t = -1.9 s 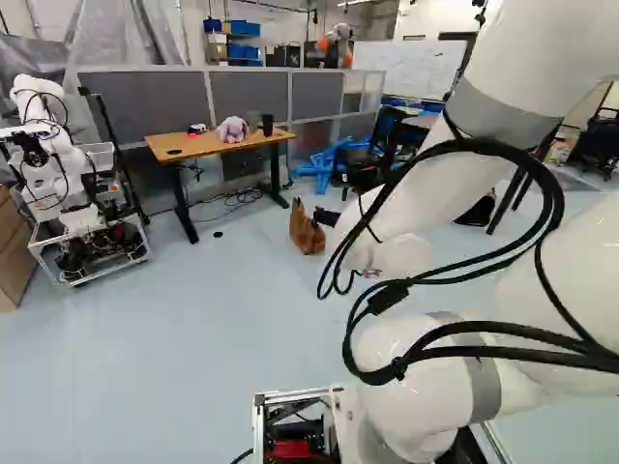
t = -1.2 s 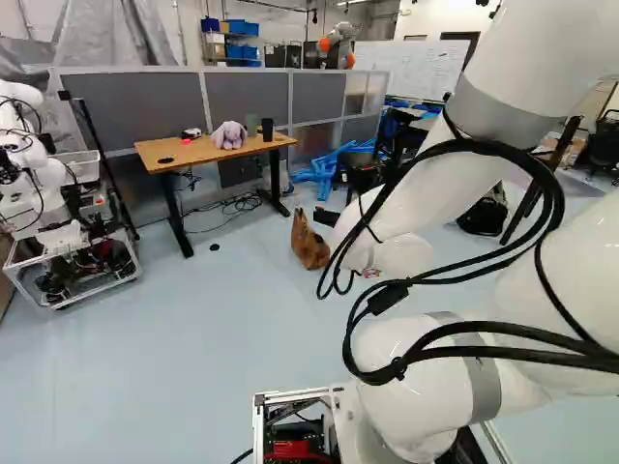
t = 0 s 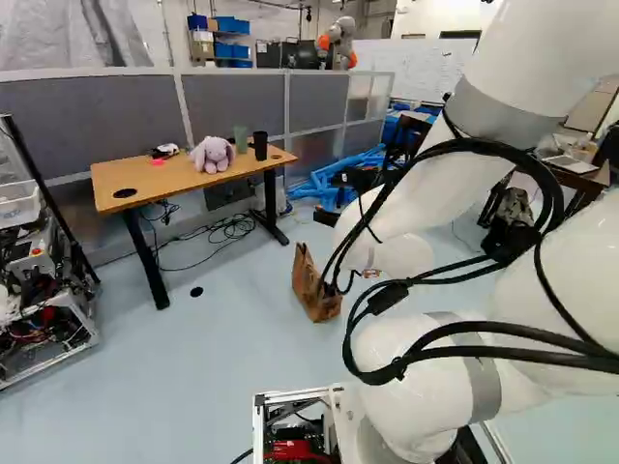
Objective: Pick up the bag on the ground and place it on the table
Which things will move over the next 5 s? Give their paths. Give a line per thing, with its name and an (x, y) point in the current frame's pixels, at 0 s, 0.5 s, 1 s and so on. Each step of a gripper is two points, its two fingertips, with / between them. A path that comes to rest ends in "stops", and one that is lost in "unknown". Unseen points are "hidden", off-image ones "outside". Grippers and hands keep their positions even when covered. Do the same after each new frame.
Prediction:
brown paper bag: (314, 287) (316, 300) stops
robot's right gripper: (320, 213)/(361, 212) (320, 213)/(361, 212) (319, 210)/(360, 210) (317, 212)/(355, 211) (316, 227)/(353, 229) (314, 240)/(349, 242) (313, 248)/(347, 251) (312, 255)/(345, 257) (311, 259)/(343, 261) (309, 262)/(341, 264) (308, 263)/(338, 265)

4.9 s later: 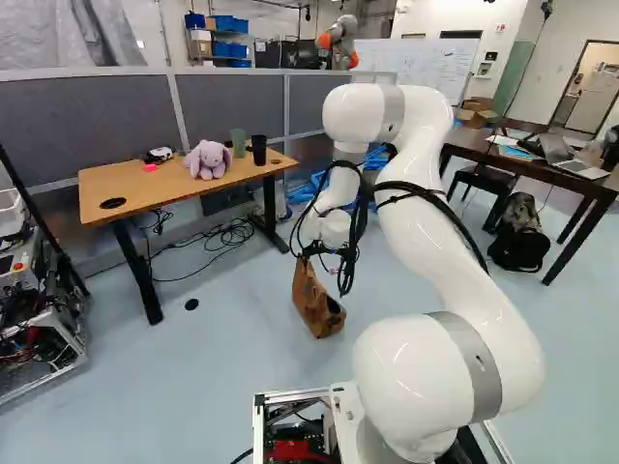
robot's right gripper: (308, 263)/(338, 265) (305, 264)/(335, 266) (304, 268)/(333, 270) (304, 274)/(332, 275) (304, 283)/(330, 276) (304, 290)/(328, 280) (303, 295)/(328, 285) (303, 300)/(327, 290) (303, 304)/(325, 294) (313, 301)/(316, 300) (314, 297)/(315, 296)

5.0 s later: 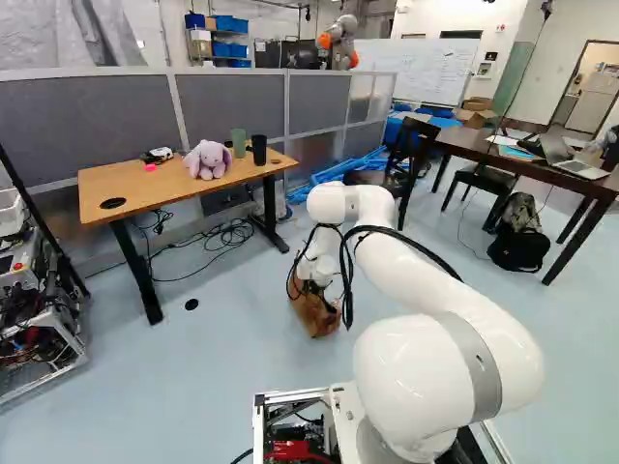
brown paper bag: (313, 300) (313, 295) (313, 291) (313, 286) (313, 279) (313, 273) (313, 270) (314, 268) (315, 269) (315, 265) (315, 259)
robot's right gripper: (314, 297)/(315, 296) (315, 292)/(316, 291) (315, 287)/(316, 286) (316, 281)/(317, 281) (316, 276)/(318, 275) (317, 268)/(318, 268) (316, 264)/(317, 264) (316, 264)/(317, 263) (317, 264)/(318, 264) (317, 259)/(319, 259) (318, 252)/(319, 252)

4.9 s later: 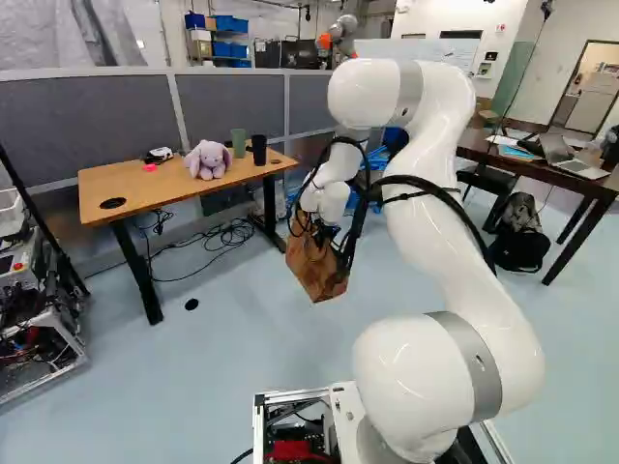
brown paper bag: (315, 260) (315, 254) (315, 249) (315, 242) (315, 236) (314, 229) (314, 224) (313, 219) (310, 217) (310, 208) (310, 199)
robot's right gripper: (318, 254)/(319, 253) (319, 247)/(320, 247) (319, 242)/(320, 242) (319, 239)/(321, 239) (320, 231)/(321, 230) (320, 222)/(321, 221) (319, 216)/(320, 216) (317, 212)/(318, 211) (314, 209)/(315, 209) (314, 202)/(315, 202) (315, 192)/(317, 192)

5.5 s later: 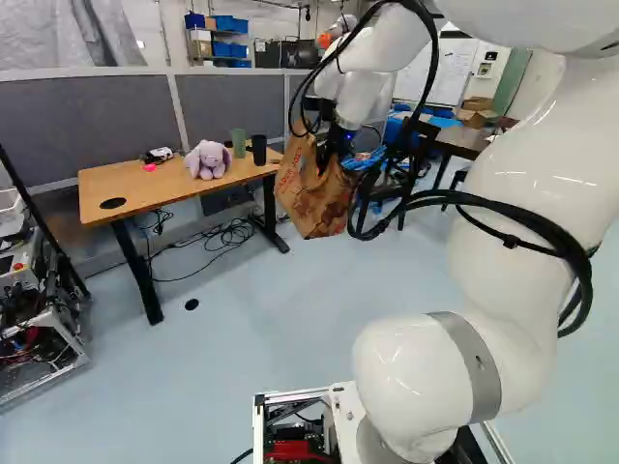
brown paper bag: (312, 188) (311, 181) (310, 174) (310, 169) stops
robot's right gripper: (318, 183)/(320, 183) (317, 177)/(319, 177) (316, 170)/(317, 170) (315, 165)/(316, 165) stops

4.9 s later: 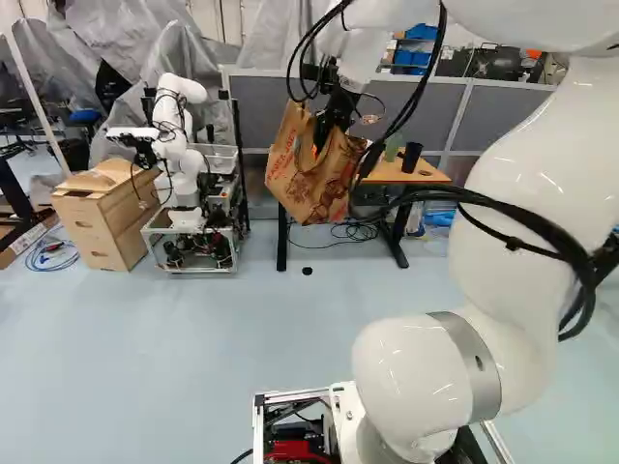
brown paper bag: (310, 168) (310, 168) (310, 168) (310, 168) (311, 168) (312, 167) (310, 171) (309, 175) (307, 179) stops
robot's right gripper: (315, 165)/(316, 165) (315, 165)/(316, 165) (315, 165)/(316, 165) (315, 165)/(316, 165) (315, 165)/(316, 165) (315, 164)/(316, 164) (313, 168)/(315, 168) (310, 173)/(312, 173) (309, 173)/(310, 174) (303, 172)/(317, 173) (295, 163)/(328, 165)

